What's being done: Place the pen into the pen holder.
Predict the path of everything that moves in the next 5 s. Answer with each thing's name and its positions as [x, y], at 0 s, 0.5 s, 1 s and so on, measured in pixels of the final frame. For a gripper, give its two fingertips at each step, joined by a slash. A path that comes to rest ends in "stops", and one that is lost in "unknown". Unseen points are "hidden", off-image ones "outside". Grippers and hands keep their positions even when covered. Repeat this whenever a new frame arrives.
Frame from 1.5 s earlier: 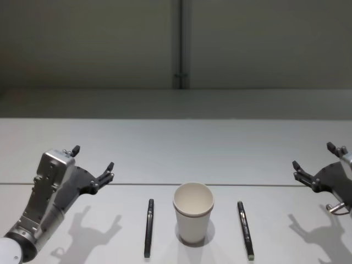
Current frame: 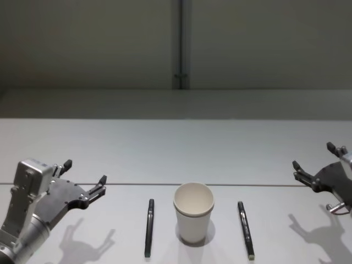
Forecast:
robot's left gripper: [75, 155]/[107, 171] [93, 164]/[123, 182] [116, 172]/[143, 190] [122, 185]/[148, 201] [131, 195]/[156, 213] [136, 205]/[160, 222] [139, 210]/[162, 227] [138, 212]/[162, 227] [139, 214]/[163, 231] stops

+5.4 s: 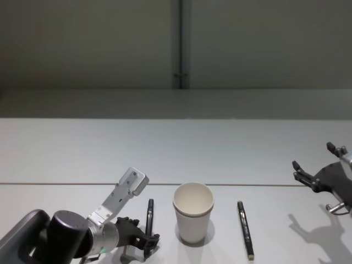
black pen with green end: [149, 228] [147, 228] [147, 228] [141, 222] [126, 209] [109, 185] [111, 160] [132, 144] [181, 145] [214, 149] [238, 157]
robot's left gripper: [140, 216]/[160, 232] [144, 220]/[154, 227] [147, 222]/[151, 225] [145, 218]/[150, 221] [127, 209]/[131, 212] [109, 183]/[114, 186] [103, 162]/[108, 165] [124, 145]/[129, 148] [173, 143]/[177, 148] [205, 146]/[209, 152] [231, 153]/[234, 159]

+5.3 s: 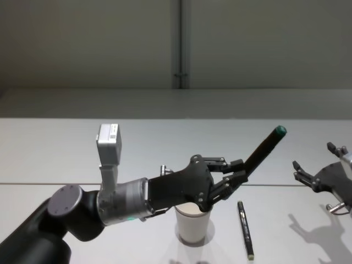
black pen with green end: [253, 161] [262, 169] [271, 176] [276, 181] stops
robot's left gripper: [244, 156]/[246, 162] [261, 164]/[263, 172] [270, 173]/[271, 181] stops
robot's right gripper: [303, 154]/[336, 136] [303, 154]/[336, 136] [303, 154]/[336, 136] [303, 154]/[336, 136] [300, 154]/[332, 134] [303, 159]/[334, 137] [303, 169]/[327, 146] [304, 179]/[321, 152] [308, 182]/[318, 152] [310, 180]/[315, 148] [308, 187]/[308, 151]

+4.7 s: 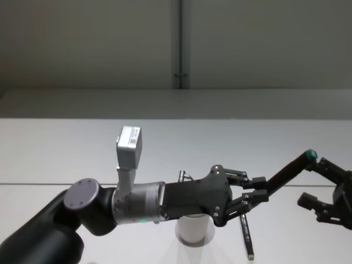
robot's left gripper: [270, 173]/[271, 181] [270, 173]/[271, 181] [270, 173]/[271, 181] [270, 173]/[271, 181] [270, 173]/[271, 181] [270, 173]/[271, 181] [270, 173]/[271, 181] [270, 173]/[271, 181] [270, 173]/[271, 181] [271, 169]/[273, 186] [271, 160]/[275, 196]
robot's right gripper: [310, 182]/[313, 149] [303, 185]/[303, 150] [294, 182]/[294, 145] [285, 184]/[286, 146] [277, 181]/[281, 143] [277, 179]/[281, 142] [277, 173]/[280, 147] [280, 165]/[280, 156] stops

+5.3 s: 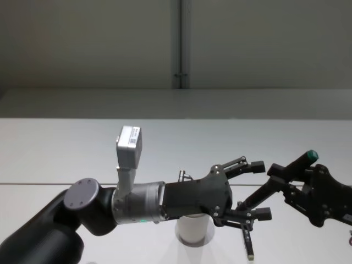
black pen with green end: [276, 182] [284, 178] [299, 167] [302, 159] [284, 159] [261, 161] [241, 163] [226, 165] [214, 168] [206, 170] [205, 175]
robot's right gripper: [280, 165]/[281, 157] [282, 167]/[283, 159] [301, 152]/[302, 144] [312, 142]/[314, 135] [289, 143]/[292, 137] [263, 146]/[266, 140] [246, 147]/[249, 142] [229, 152]/[232, 146] [214, 154]/[217, 148] [207, 157]/[210, 152] [205, 164]/[208, 159]

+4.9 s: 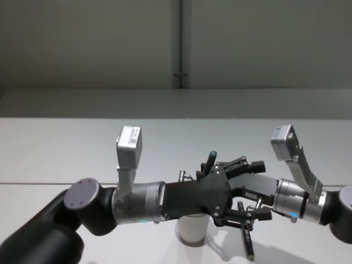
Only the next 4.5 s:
black pen with green end: [205, 175] hidden hidden [189, 200] stops
robot's left gripper: [269, 157]/[274, 200] [269, 157]/[274, 200] [269, 157]/[274, 200] [269, 157]/[274, 200] [269, 157]/[274, 200] [269, 157]/[274, 200] [269, 157]/[274, 200] [252, 152]/[263, 190] [228, 150]/[244, 182] [201, 148]/[221, 175]
robot's right gripper: [206, 163]/[209, 157] [204, 165]/[208, 160] [200, 170]/[210, 154] [201, 173]/[217, 147] [219, 158]/[238, 134] [249, 141]/[273, 121] [258, 139]/[284, 120] [270, 145]/[298, 127] [288, 151]/[319, 133] [303, 154]/[335, 136]

